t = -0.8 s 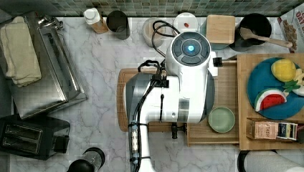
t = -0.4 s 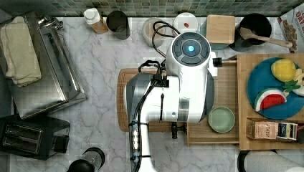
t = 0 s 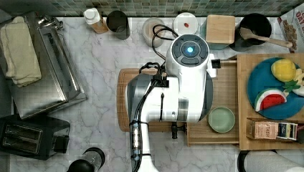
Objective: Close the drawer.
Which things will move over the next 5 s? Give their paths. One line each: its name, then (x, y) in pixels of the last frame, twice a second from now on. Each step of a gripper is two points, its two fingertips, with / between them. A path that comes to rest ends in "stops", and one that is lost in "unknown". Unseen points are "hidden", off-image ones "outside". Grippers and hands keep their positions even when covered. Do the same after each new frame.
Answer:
wooden drawer with black handle: (211, 102) (211, 102) (211, 102) (211, 102) (211, 102) (211, 102) (211, 102) (211, 102) (212, 102) (229, 102) (249, 102)
small green bowl: (221, 119) (221, 119) (221, 119) (221, 119) (221, 119) (221, 119) (221, 119) (221, 119) (222, 119) (237, 119) hidden
robot gripper: (181, 88)/(181, 93) (170, 90)/(170, 95) (157, 93)/(157, 97) (153, 92)/(152, 96) (154, 90)/(154, 94) (156, 90)/(156, 94) (160, 90)/(160, 94) (165, 91)/(165, 94) (173, 91)/(173, 95) (190, 91)/(190, 95) (211, 91)/(211, 95)

